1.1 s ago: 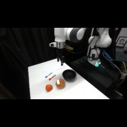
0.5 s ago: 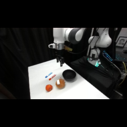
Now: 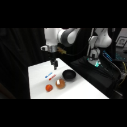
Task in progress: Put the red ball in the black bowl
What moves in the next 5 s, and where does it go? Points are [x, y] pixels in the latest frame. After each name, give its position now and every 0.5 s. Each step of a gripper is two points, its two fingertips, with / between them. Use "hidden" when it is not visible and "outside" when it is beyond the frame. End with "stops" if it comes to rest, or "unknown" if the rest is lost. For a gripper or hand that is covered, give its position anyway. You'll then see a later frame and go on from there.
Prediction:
red-orange ball: [49, 88] [49, 88] [49, 88] [49, 88] [49, 88] [49, 88] [47, 86] [47, 83] [51, 78] [55, 73] [59, 70]
gripper: [52, 65]/[55, 69] [48, 69]/[51, 74] [47, 74]/[49, 80] [48, 80]/[50, 86] [47, 83]/[50, 89] [48, 85]/[50, 90] [48, 86]/[48, 87] [47, 83]/[47, 84] [48, 78]/[49, 79] [54, 73]/[55, 74] [60, 71]/[60, 71]

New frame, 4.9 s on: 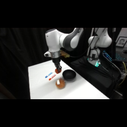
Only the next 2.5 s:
red-orange ball: [58, 71] [63, 70] [66, 70] [68, 71] [69, 75] [69, 75]
gripper: [59, 71]/[59, 72] [63, 70]/[63, 70] [66, 70]/[66, 71] [67, 71]/[68, 72] [66, 69]/[69, 73] [66, 66]/[70, 70]

